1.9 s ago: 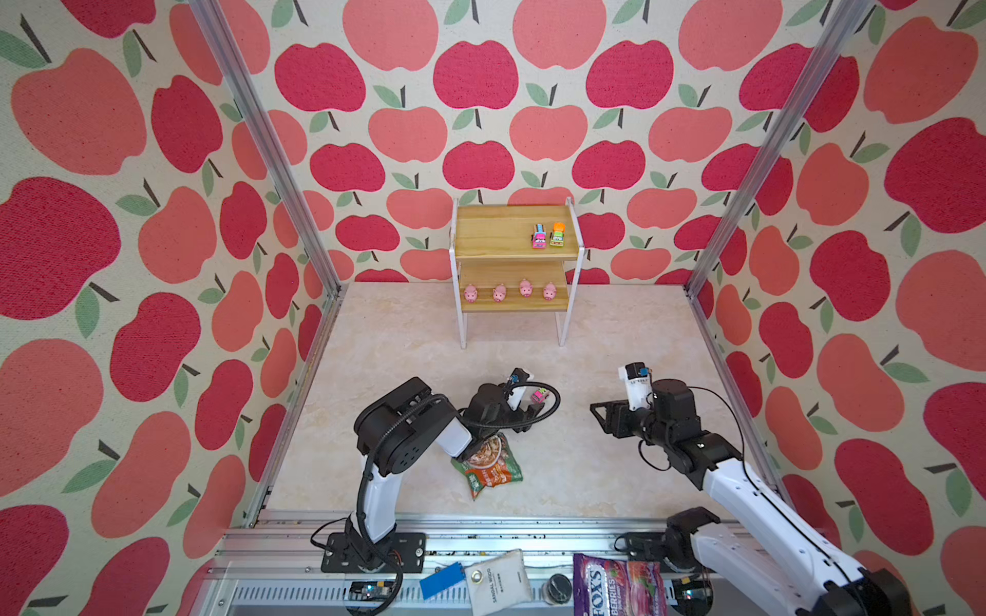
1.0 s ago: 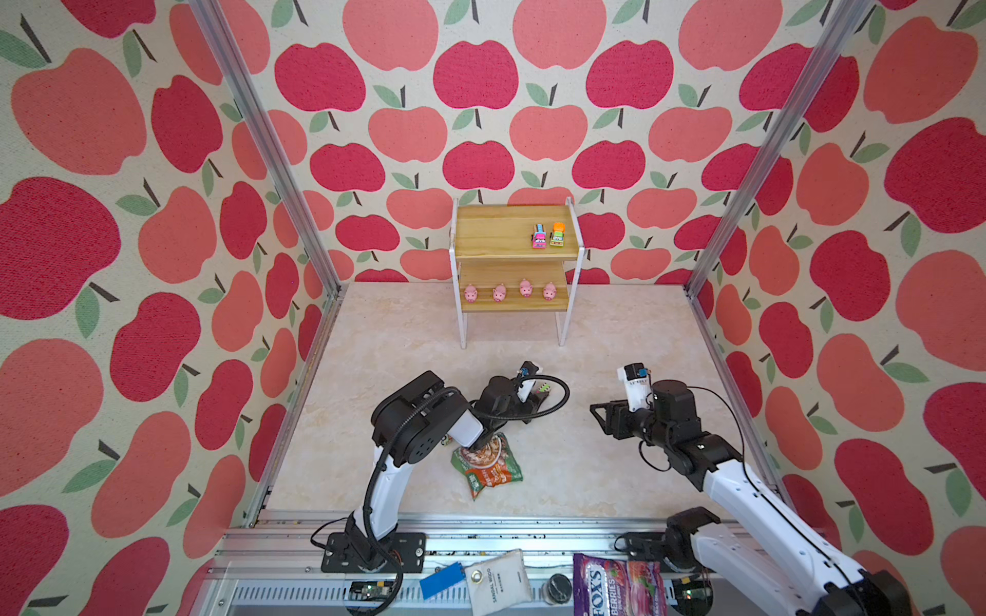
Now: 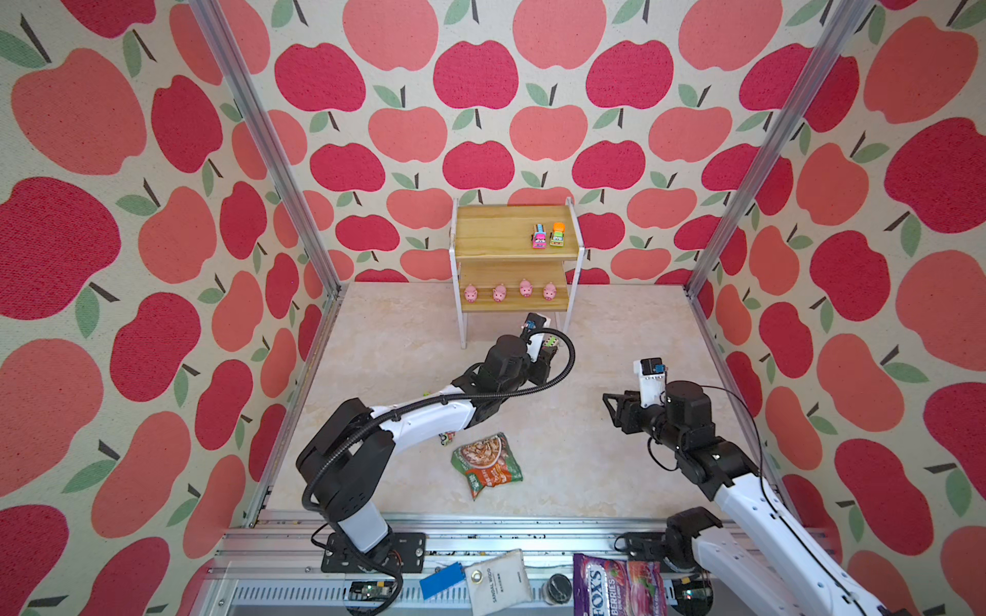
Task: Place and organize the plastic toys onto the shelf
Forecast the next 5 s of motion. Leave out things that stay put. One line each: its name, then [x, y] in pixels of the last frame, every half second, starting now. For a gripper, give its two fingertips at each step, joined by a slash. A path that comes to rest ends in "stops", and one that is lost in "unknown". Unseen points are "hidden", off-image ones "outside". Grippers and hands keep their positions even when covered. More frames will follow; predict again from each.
pink and green toy truck: [547, 348] [538, 290] [521, 237] hidden hidden hidden hidden hidden hidden hidden hidden
robot's left gripper: [546, 344]/[555, 349] [532, 287]/[545, 291] [511, 235]/[525, 236] [506, 235]/[518, 235] [508, 230]/[521, 229] [511, 228]/[523, 226] [512, 224]/[523, 222] stops
robot's right gripper: [604, 396]/[624, 394] [613, 369]/[636, 366] [604, 335]/[627, 327] [596, 327]/[618, 314] stops

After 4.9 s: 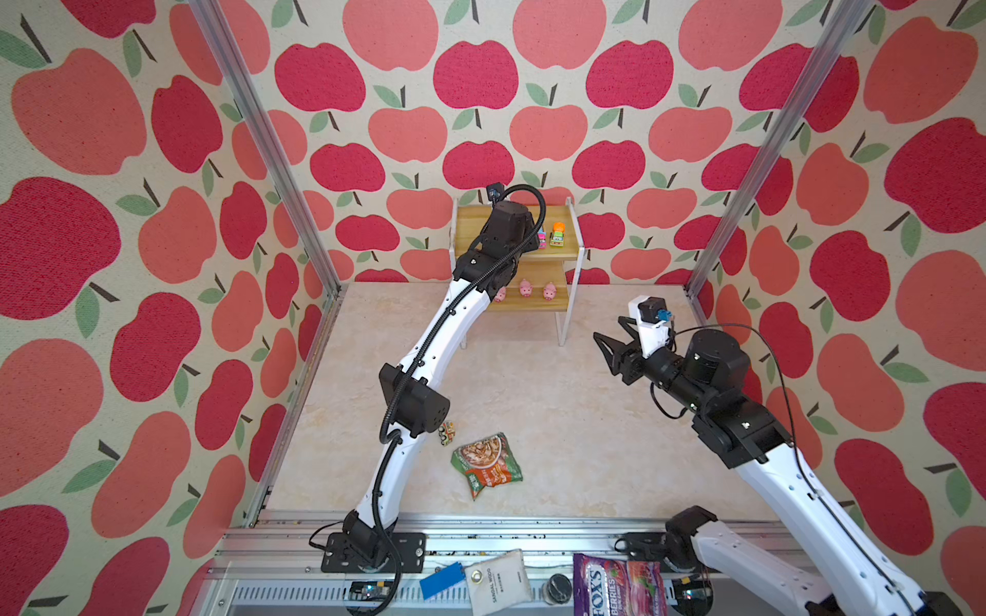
robot's left gripper: [508, 226]/[531, 220] [506, 227]/[530, 218] [506, 229]/[529, 219] [499, 234]/[521, 222] [503, 235]/[523, 222] [508, 236]/[528, 223] [514, 239]/[535, 226] [494, 240]/[523, 225] [433, 298]/[476, 284] [375, 399]/[414, 378] [377, 420]/[413, 398]
robot's right gripper: [595, 334]/[618, 320] [595, 336]/[618, 322] [596, 337]/[619, 323] [596, 339]/[619, 325] [596, 340]/[619, 326] [596, 341]/[619, 327] [598, 341]/[621, 327] [596, 341]/[620, 327] [547, 379]/[569, 358] [480, 439]/[496, 420] [449, 431]/[467, 422]

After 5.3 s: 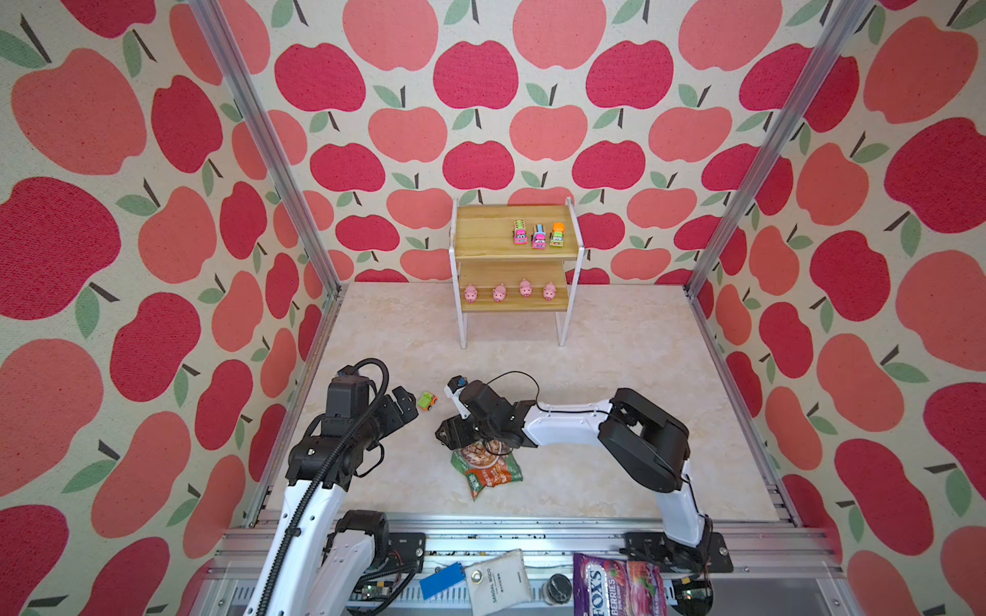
green and brown toy truck: [447, 433] hidden hidden hidden hidden hidden hidden hidden [515, 411] stops
robot's left gripper: [378, 420]/[413, 398] [378, 419]/[412, 396] [374, 417]/[407, 393] [376, 410]/[407, 385] [386, 403]/[416, 380] [392, 400]/[423, 378] [391, 398]/[422, 376] [391, 398]/[421, 376] [395, 403]/[427, 383] [408, 375]/[445, 369] [429, 352]/[465, 358]
robot's right gripper: [436, 435]/[456, 426] [438, 431]/[456, 423] [437, 438]/[448, 430] [454, 412]/[464, 403] [536, 397]/[545, 388] [538, 396]/[545, 386] [513, 405]/[522, 388] [485, 405]/[503, 383] [516, 416]/[536, 399] [515, 422]/[531, 406] [510, 423]/[522, 410]

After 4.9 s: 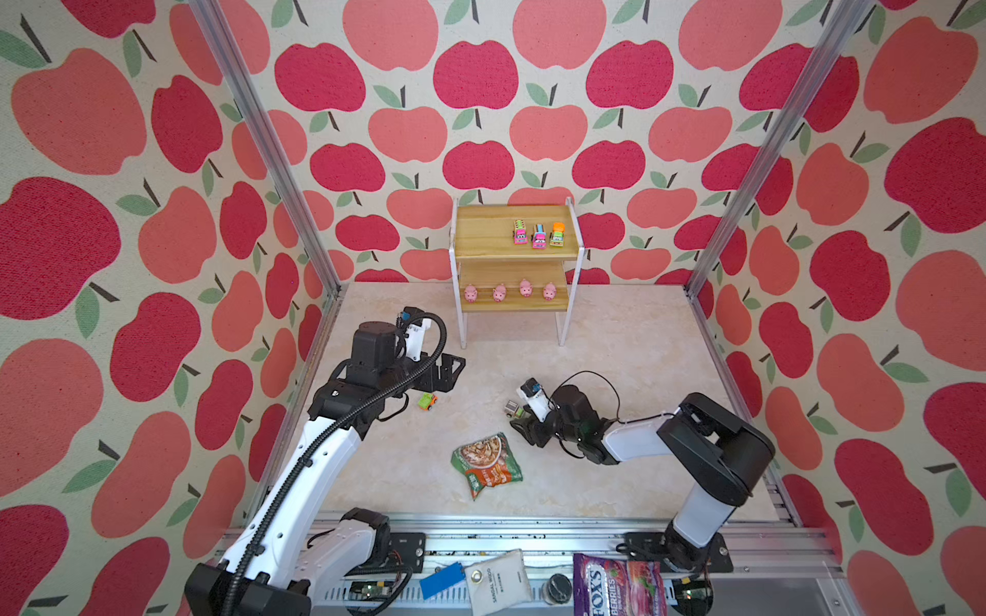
green and brown toy truck: [515, 411] [513, 410] [512, 409] [505, 364] [493, 291] [487, 253] [495, 237] [490, 237] hidden hidden hidden
robot's left gripper: [428, 356]/[464, 362] [423, 345]/[460, 350] [406, 345]/[444, 342] [396, 346]/[434, 340] [394, 323]/[435, 316] [400, 334]/[440, 329] stops
robot's right gripper: [511, 423]/[524, 409] [504, 417]/[516, 405] [503, 415]/[512, 405] [501, 404]/[508, 397] [491, 276]/[503, 270] [487, 249]/[500, 246] [492, 230]/[505, 228] [488, 232]/[500, 231] [491, 231]/[503, 230] [486, 233]/[506, 233] [477, 218]/[507, 216]

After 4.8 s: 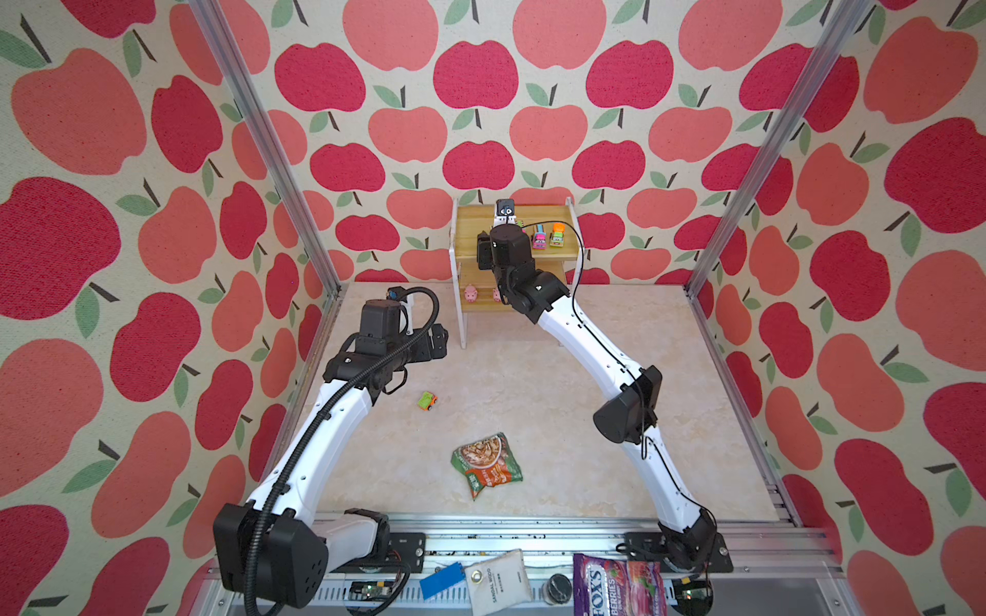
green and orange toy truck: [427, 400] [427, 400] [427, 400] [427, 400] [427, 400] [428, 399] hidden hidden hidden [459, 402] [461, 402]
robot's left gripper: [408, 339]/[446, 334] [399, 340]/[437, 333] [396, 362]/[432, 350] [404, 398]/[436, 379] [406, 406]/[437, 386] [425, 401]/[454, 384] [459, 412]/[489, 397] [465, 404]/[496, 389] [430, 392]/[465, 380] [408, 406]/[446, 397] [403, 415]/[440, 405]
robot's right gripper: [483, 232]/[507, 231] [481, 197]/[519, 192] [506, 332]/[533, 315] [517, 404]/[536, 387] [533, 424]/[552, 407] [543, 426]/[561, 408] [545, 427]/[563, 410] [545, 432]/[564, 415] [513, 425]/[529, 412] [481, 419]/[495, 405] [467, 408]/[481, 396]

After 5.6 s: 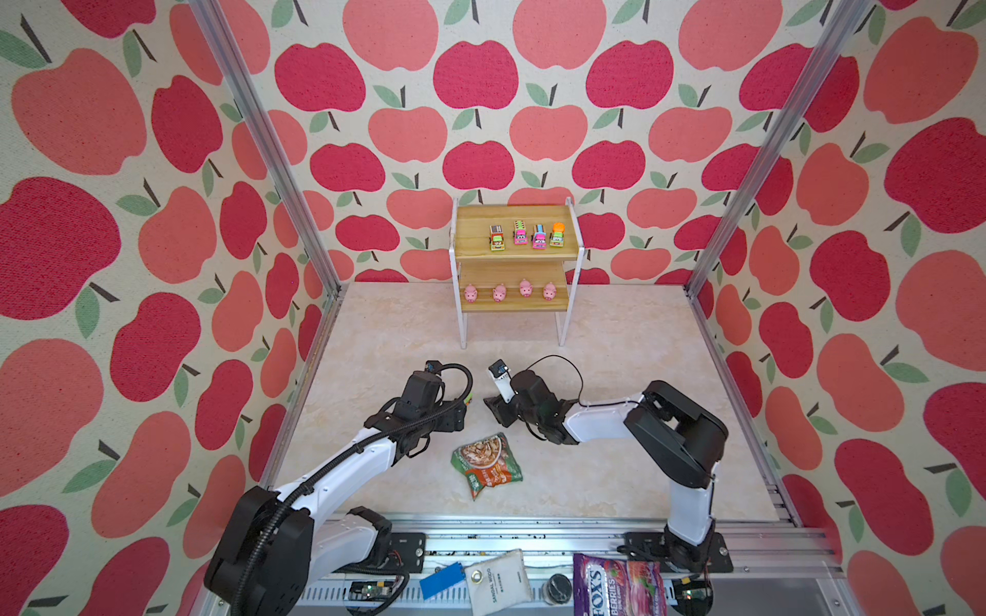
green and orange toy truck: [464, 402] [463, 401] [464, 402] [465, 400] [470, 388] [479, 352] [485, 313] [493, 271] [485, 242] hidden hidden
robot's left gripper: [435, 407]/[465, 409] [448, 403]/[472, 412] [451, 400]/[475, 409] [459, 398]/[470, 403] [467, 387]/[476, 390] [469, 362]/[480, 365] [479, 315]/[490, 317] [484, 275]/[496, 277] [474, 240]/[486, 241] [470, 233]/[481, 234] [466, 230]/[477, 230]
robot's right gripper: [485, 401]/[500, 389] [519, 412]/[532, 398] [532, 406]/[546, 390] [534, 407]/[548, 391] [536, 407]/[549, 392] [540, 404]/[555, 388] [542, 406]/[557, 391] [540, 381]/[555, 366] [545, 350]/[563, 334] stops

